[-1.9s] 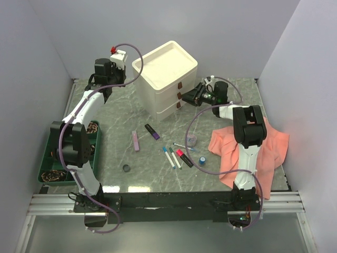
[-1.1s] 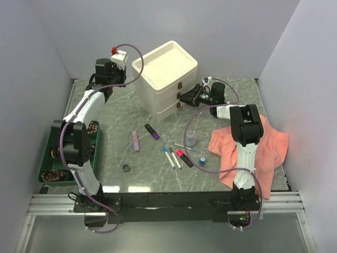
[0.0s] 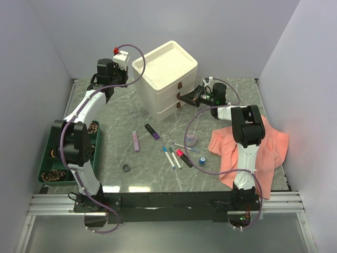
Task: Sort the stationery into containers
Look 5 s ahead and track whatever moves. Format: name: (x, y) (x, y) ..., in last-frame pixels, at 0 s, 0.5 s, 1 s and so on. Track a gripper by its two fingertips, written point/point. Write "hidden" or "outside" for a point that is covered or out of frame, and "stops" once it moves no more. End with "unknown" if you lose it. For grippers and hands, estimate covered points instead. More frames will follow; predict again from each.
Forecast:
cream middle drawer: (174, 93) (177, 97) (181, 99) (183, 101) stops
clear tub of paper clips: (191, 140) (191, 140) (191, 140) (191, 140) (191, 140) (191, 140) (191, 140) (191, 140) (191, 140) (193, 135) (182, 108)
robot's left gripper: (128, 77)/(128, 77) (128, 77)/(128, 77) (129, 75)/(129, 75) (129, 74)/(129, 74) (126, 74)/(128, 74) (118, 70)/(135, 74) (114, 68)/(131, 72) (107, 70)/(125, 73) stops
robot's right gripper: (180, 98)/(180, 98) (188, 97)/(188, 97) (196, 102)/(196, 102) (199, 104)/(199, 104) (201, 107)/(203, 110) (192, 125)/(201, 120) (189, 141)/(196, 129) (186, 144)/(191, 131) (188, 143)/(192, 134) (188, 139)/(191, 129) (180, 109)/(184, 99)

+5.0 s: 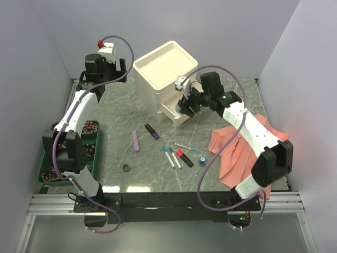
small blue cylinder: (202, 161) (202, 161) (202, 161) (202, 161) (202, 161) (202, 161) (199, 158) (179, 140) (157, 130) (140, 137) (128, 153)
robot's left gripper: (109, 70)/(127, 72) (109, 70)/(127, 72) (109, 69)/(126, 72) (108, 70)/(126, 72) (109, 78)/(127, 80) (107, 79)/(125, 81) (107, 79)/(125, 81) (105, 79)/(123, 80) (79, 70)/(99, 68) (68, 70)/(89, 67) (51, 70)/(72, 65)
robot's right gripper: (180, 111)/(185, 101) (178, 109)/(183, 101) (175, 105)/(183, 95) (188, 119)/(194, 106) (206, 160)/(204, 147) (204, 164)/(200, 153) (203, 163)/(200, 157) (195, 142)/(193, 137) (158, 132)/(157, 128) (136, 140)/(134, 135) (129, 155)/(127, 150)

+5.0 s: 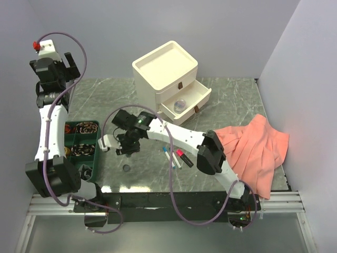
small blue cylinder: (128, 153) hidden hidden hidden (125, 166) (125, 166) (125, 167) hidden hidden hidden hidden
robot's left gripper: (51, 71)/(72, 65) (54, 73)/(75, 67) (55, 74)/(76, 69) (56, 76)/(76, 70) (56, 76)/(76, 70) (56, 76)/(76, 70) (56, 77)/(77, 71) (58, 79)/(78, 72) (59, 81)/(79, 75) (53, 76)/(75, 70) (55, 77)/(77, 71)
robot's right gripper: (129, 154)/(127, 149) (128, 158)/(126, 153) (126, 167)/(124, 163) (125, 168)/(123, 164) (126, 165)/(123, 160) (125, 166)/(123, 162) (126, 168)/(123, 163) (128, 169)/(125, 165) (126, 171)/(124, 167) (123, 172)/(120, 167) (126, 170)/(123, 166)

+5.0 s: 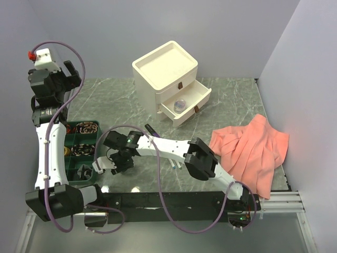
cream middle drawer: (184, 102) (184, 102) (184, 102) (184, 102) (184, 102) (184, 102) (184, 102) (184, 102) (179, 98) (174, 95) (173, 93)
small blue cylinder: hidden hidden (171, 105) (193, 94) (195, 95) (196, 95) (196, 95) hidden hidden hidden hidden
round grey cap: hidden hidden (172, 108) (193, 96) (195, 96) (196, 96) (196, 96) hidden hidden hidden hidden
robot's left gripper: (55, 77)/(77, 71) (65, 73)/(87, 73) (75, 77)/(93, 76) (76, 69)/(94, 68) (88, 70)/(105, 69) (97, 63)/(113, 63) (106, 62)/(119, 61) (121, 65)/(131, 65) (122, 65)/(132, 65) (125, 65)/(134, 66) (125, 66)/(135, 67)
robot's right gripper: (125, 171)/(122, 166) (145, 156)/(144, 151) (170, 107)/(171, 101) (194, 92)/(196, 88) (194, 94)/(196, 90) (191, 92)/(200, 83) (205, 116)/(205, 116) (198, 105)/(198, 105) (187, 101)/(187, 101) (178, 96)/(178, 96) (177, 93)/(177, 93)

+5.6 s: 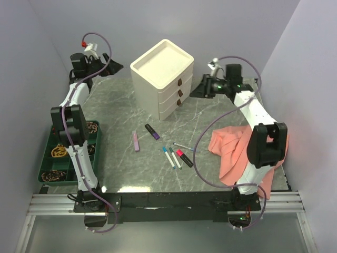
cream top drawer: (174, 82) (174, 82) (174, 82) (174, 82) (174, 82) (177, 84) (185, 88) stops
robot's left gripper: (114, 68)/(123, 66) (117, 77)/(128, 78) (116, 78)/(128, 80) (116, 79)/(128, 80) (116, 79)/(128, 81) (116, 78)/(128, 80) (113, 76)/(125, 77) (113, 75)/(125, 76) (103, 67)/(117, 68) (98, 73)/(115, 73) (100, 78)/(118, 81)
robot's right gripper: (189, 96)/(192, 96) (188, 84)/(188, 88) (187, 84)/(186, 88) (179, 83)/(179, 86) (179, 83)/(179, 85) (184, 85)/(184, 85) (199, 91)/(199, 91) (202, 94)/(203, 96) (197, 119)/(202, 115) (185, 150)/(191, 142) (181, 159)/(188, 150)

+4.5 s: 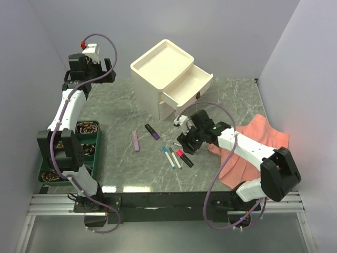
black highlighter with pink cap: (185, 158) (185, 158) (186, 157) (183, 147) (185, 94) (186, 88) stops
thin white pen with blue cap: (185, 147) hidden hidden hidden (185, 147) (185, 147) (185, 147) (185, 147) (185, 147) (183, 147) (175, 112)
robot's left gripper: (98, 74)/(115, 74) (100, 78)/(118, 81) (99, 78)/(117, 81) (96, 78)/(114, 81) (76, 67)/(95, 67) (78, 67)/(97, 68) (79, 69)/(98, 70) (82, 72)/(100, 73) stops
robot's right gripper: (184, 151)/(190, 143) (181, 160)/(188, 150) (182, 160)/(187, 154) (183, 153)/(185, 149) (181, 98)/(184, 94) (182, 82)/(189, 77) (186, 101)/(192, 91) (189, 146)/(189, 138) (185, 150)/(185, 145) (186, 148)/(186, 148) (177, 113)/(177, 113)

